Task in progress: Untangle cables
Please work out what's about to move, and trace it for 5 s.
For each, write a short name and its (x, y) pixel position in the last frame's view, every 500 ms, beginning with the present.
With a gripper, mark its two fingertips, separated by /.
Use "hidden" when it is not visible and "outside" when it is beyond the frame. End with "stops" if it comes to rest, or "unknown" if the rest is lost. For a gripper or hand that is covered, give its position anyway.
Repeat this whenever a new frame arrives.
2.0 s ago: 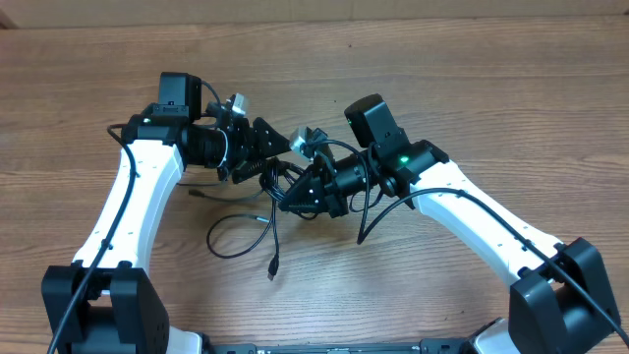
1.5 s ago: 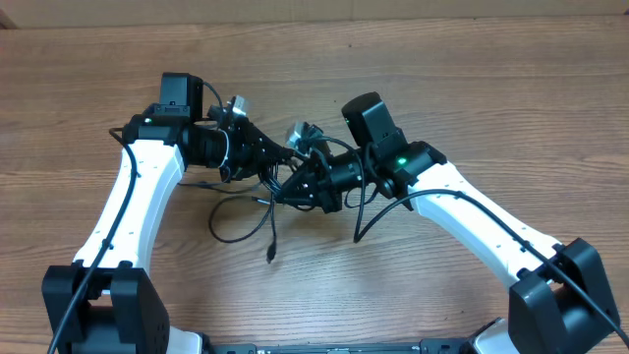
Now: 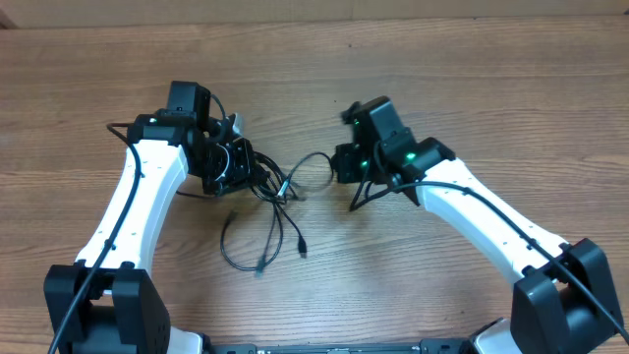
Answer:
short black cable: (269, 202) (251, 212) (251, 212) (251, 212) (251, 212) (250, 213) (250, 213) (250, 213) (250, 213) (251, 205) (254, 191)
long black cable: (267, 200) (248, 210) (248, 210) (248, 210) (248, 210) (247, 211) (247, 211) (247, 211) (247, 211) (249, 203) (254, 189)
robot's left gripper: (262, 180)/(265, 178) (255, 171)/(269, 162) (239, 178)/(259, 167) (218, 177)/(246, 163) (206, 189)/(225, 171) (223, 200)/(229, 193) (231, 205)/(232, 204) (227, 181)/(232, 176) (212, 204)/(228, 195) (227, 206)/(227, 205) (233, 182)/(233, 181)
robot's right gripper: (334, 163)/(338, 163) (332, 164)/(368, 163) (328, 165)/(372, 164) (328, 164)/(372, 164) (327, 162)/(371, 161) (328, 164)/(372, 163) stops

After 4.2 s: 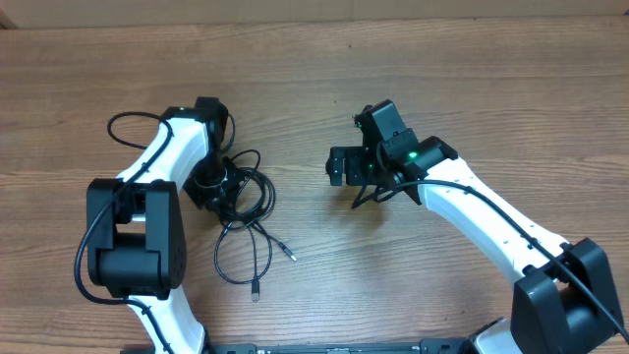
short black cable: (250, 213) (252, 199) (255, 185) (263, 173) (281, 148) (281, 141) (280, 135) (289, 127) (304, 118) (396, 126) (413, 133)
long black cable: (247, 211) (251, 197) (255, 183) (264, 171) (280, 150) (282, 146) (284, 141) (294, 133) (309, 122) (376, 135) (391, 134)
robot's left gripper: (219, 210)/(228, 203) (229, 204)/(229, 204) (238, 162)/(238, 162) (255, 144)/(255, 144) (280, 112)/(280, 112) (297, 88)/(297, 88) (287, 70)/(287, 70) (277, 60)/(278, 60) (287, 70)/(288, 70) (249, 71)/(249, 71) (208, 68)/(221, 66)
robot's right gripper: (331, 167)/(374, 167) (330, 167)/(374, 167) (325, 171)/(368, 170) (301, 172)/(339, 170) (285, 174)/(323, 168) (291, 158)/(332, 152) (293, 149)/(333, 143) (285, 128)/(326, 120) (320, 95)/(366, 97) (440, 103)/(481, 126) (431, 112)/(468, 136)

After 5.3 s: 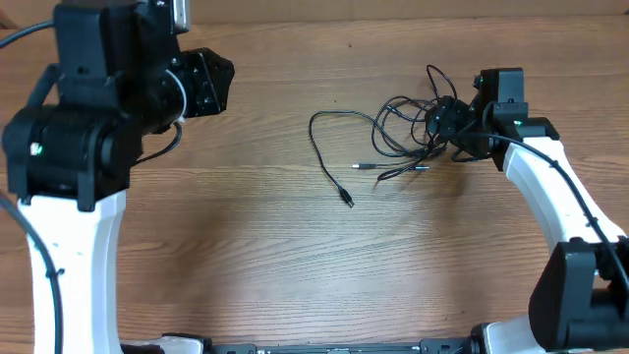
short black cable: (413, 133) (413, 133) (402, 129) (388, 133) (380, 142) (380, 138) (383, 131) (353, 130) (330, 131) (305, 137) (278, 144)
long black cable: (390, 135) (390, 135) (381, 135) (368, 140) (361, 152) (366, 150) (374, 145) (364, 140) (357, 147) (337, 161) (312, 176)
robot's left gripper: (218, 72)/(233, 69) (223, 74)/(236, 70) (220, 77)/(239, 72) (257, 85)/(297, 75) (322, 99)/(366, 95) (336, 108)/(371, 104) (323, 126)/(353, 123) (272, 141)/(297, 140) (233, 143)/(253, 141) (216, 142)/(216, 142) (257, 94)/(258, 94)
robot's right gripper: (429, 117)/(457, 133) (433, 119)/(439, 123) (417, 110)/(417, 110) (400, 101)/(400, 101) (390, 111)/(390, 111) (390, 96)/(390, 96) (398, 78)/(398, 78) (427, 58)/(427, 58) (474, 86)/(474, 86) (506, 111)/(513, 117) (454, 112)/(478, 129)

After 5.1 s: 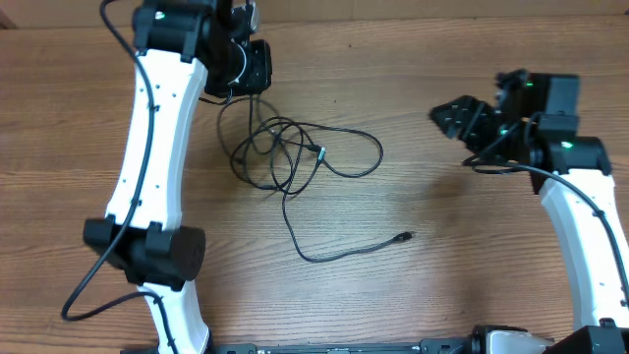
short black cable: (272, 146) (283, 139) (302, 135) (331, 136) (360, 144) (366, 146) stops
long black cable: (308, 179) (306, 163) (316, 162) (346, 163) (393, 153) (403, 150) stops
robot's left gripper: (268, 84)/(269, 84) (296, 57)/(296, 57) (332, 52)/(333, 52) (280, 36)/(280, 36) (159, 13)/(161, 13) (166, 52)/(201, 40) (216, 78)/(271, 69) (254, 109)/(311, 111) (254, 148)/(309, 144) (263, 131)/(309, 139) (294, 133)/(326, 152)
robot's right gripper: (431, 114)/(455, 130) (336, 117)/(366, 126) (300, 119)/(336, 135) (361, 125)/(399, 150) (433, 128)/(469, 158) (420, 118)/(461, 139) (448, 89)/(495, 112) (482, 105)/(536, 126) (489, 109)/(545, 132) (464, 115)/(516, 134) (425, 123)/(471, 140)

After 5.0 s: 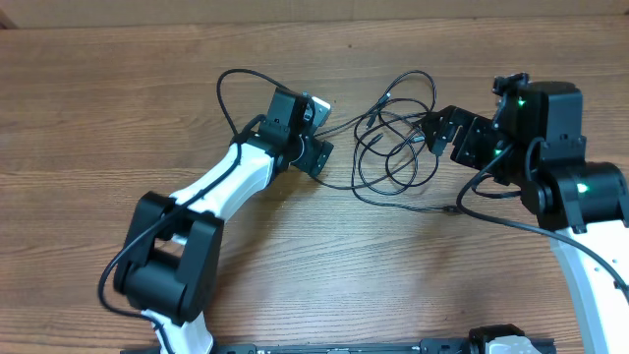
short black cable: (366, 146) (366, 146) (346, 133) (333, 119) (307, 105) (220, 103) (186, 114) (189, 127) (181, 114) (176, 101) (195, 100)
long black cable: (403, 150) (403, 150) (386, 151) (369, 155) (350, 162) (334, 165) (326, 164) stops
robot's left gripper: (294, 133)/(326, 152) (315, 137)/(319, 140) (299, 116)/(299, 116) (318, 97)/(318, 98) (295, 59)/(295, 59) outside outside (109, 15)/(109, 15) outside (39, 6)/(39, 6) (126, 56)/(127, 56)
robot's right gripper: (425, 123)/(471, 140) (419, 124)/(463, 140) (401, 134)/(445, 149) (360, 126)/(402, 135) (324, 133)/(363, 146) (363, 159)/(406, 171) (348, 154)/(388, 158) (292, 177)/(323, 156) (258, 184)/(278, 153) (279, 160)/(279, 160) (283, 52)/(283, 52)

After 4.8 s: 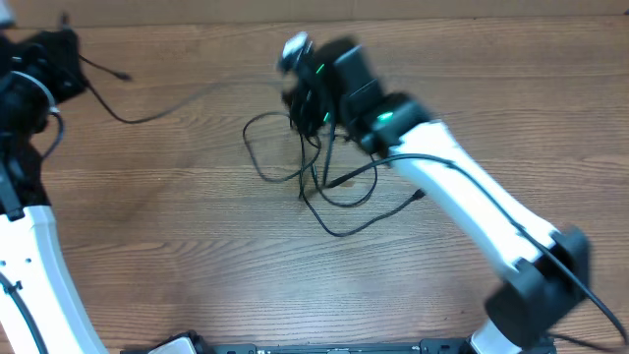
short black cable: (180, 100) (218, 100) (245, 103) (203, 108) (139, 129) (133, 172) (162, 194) (177, 208) (188, 227) (194, 232) (196, 230)
robot's left gripper: (81, 38)/(81, 38) (191, 69)/(191, 69) (251, 87)/(251, 87) (232, 80)/(232, 81) (122, 88)/(122, 87) (119, 99)/(119, 99) (152, 113)/(153, 113) (178, 173)/(179, 173) (182, 230)/(182, 230) (211, 231)/(211, 231) (234, 222)/(247, 217)
robot's right gripper: (286, 88)/(286, 88) (274, 74)/(274, 74) (278, 92)/(278, 92) (261, 104)/(261, 104) (181, 121)/(181, 121) (168, 193)/(186, 177) (272, 149)/(303, 147) (329, 140)/(368, 147) (331, 140)/(371, 146) (332, 137)/(372, 143) (331, 134)/(371, 140)

